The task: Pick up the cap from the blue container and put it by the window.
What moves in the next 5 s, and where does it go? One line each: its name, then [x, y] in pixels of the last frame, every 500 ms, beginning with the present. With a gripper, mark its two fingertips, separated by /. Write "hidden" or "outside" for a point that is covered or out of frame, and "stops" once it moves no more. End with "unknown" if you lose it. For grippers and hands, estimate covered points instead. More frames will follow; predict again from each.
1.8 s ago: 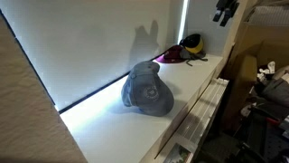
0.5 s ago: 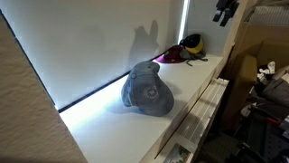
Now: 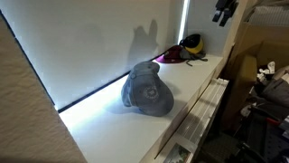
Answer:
gripper: [221, 25]/[215, 22] [210, 43]/[208, 46] [205, 47]/[204, 52] [179, 41]/[179, 41] [176, 41]/[176, 43] [163, 64]/[158, 69] [160, 57]/[154, 60] [158, 51]/[149, 54] [163, 53]/[153, 56] [160, 57]/[151, 58] [156, 62]/[147, 62]

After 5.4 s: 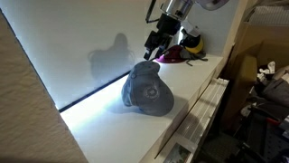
gripper: [156, 58]/[147, 59] [157, 58]/[147, 60] [156, 58]/[146, 60] [152, 62]/[144, 62] [149, 62]/[147, 61] [149, 61]/[148, 61] [153, 57]/[145, 57] [157, 51]/[146, 52] [158, 58]/[147, 60] [156, 62]/[145, 62] [154, 52]/[150, 48]

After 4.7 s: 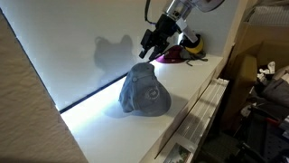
gripper: [150, 59]/[142, 57] [166, 54]/[162, 50] [164, 52]/[157, 46] [164, 52]/[157, 45] [163, 60]/[156, 53] [163, 63]/[156, 57] [163, 63]/[155, 57] [161, 70]/[153, 64] [162, 70]/[158, 62] [161, 70]/[158, 62] [150, 67]/[145, 59]

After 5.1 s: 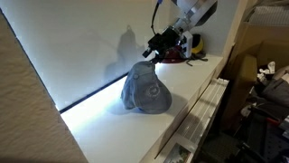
gray-blue baseball cap: [146, 89] [146, 89] [148, 86] [149, 77] [158, 57] [173, 32] [188, 8] [190, 32] [186, 46] [181, 50] [179, 49]
gripper: [151, 67]/[145, 59] [150, 68]/[146, 62] [149, 63]/[149, 61] [146, 55]/[146, 55] [134, 3]/[133, 1] outside outside [194, 14]/[194, 14] [190, 33]/[191, 32] [172, 35]/[176, 27] [173, 35]/[177, 26]

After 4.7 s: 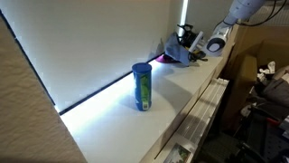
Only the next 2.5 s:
gray-blue baseball cap: [178, 49] [179, 50] [179, 48] [178, 47] [179, 51] [180, 62]
gripper: [172, 35]/[177, 26] [173, 37]/[178, 25] [172, 26]/[174, 13] [174, 24]/[170, 11] [186, 31]/[177, 21] [183, 45]/[171, 36]

